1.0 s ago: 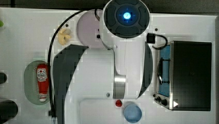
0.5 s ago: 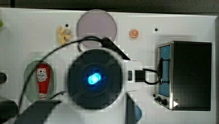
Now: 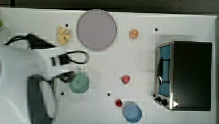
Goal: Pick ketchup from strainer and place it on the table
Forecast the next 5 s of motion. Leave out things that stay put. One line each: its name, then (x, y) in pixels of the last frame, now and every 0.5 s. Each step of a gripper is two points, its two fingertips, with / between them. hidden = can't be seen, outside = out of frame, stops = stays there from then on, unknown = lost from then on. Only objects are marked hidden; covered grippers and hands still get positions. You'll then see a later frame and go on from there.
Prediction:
red ketchup bottle: hidden (43, 82) (43, 82) (43, 82) (43, 82) (42, 82) (39, 78) (36, 73) (63, 64) (95, 62) hidden
gripper: (67, 73)/(46, 62) (39, 86)/(20, 83) (36, 82)/(18, 82) (44, 84)/(28, 84) (49, 86)/(34, 85) (48, 81)/(36, 81) (45, 80)/(35, 80) (40, 74)/(28, 72) (64, 66)/(52, 61) (110, 64)/(102, 56) (126, 75)/(120, 66)

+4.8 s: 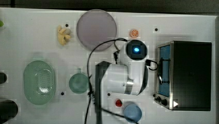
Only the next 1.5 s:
gripper: (125, 71)/(118, 62) (124, 79)/(115, 67) (119, 79)/(108, 67) (121, 54)/(105, 37)

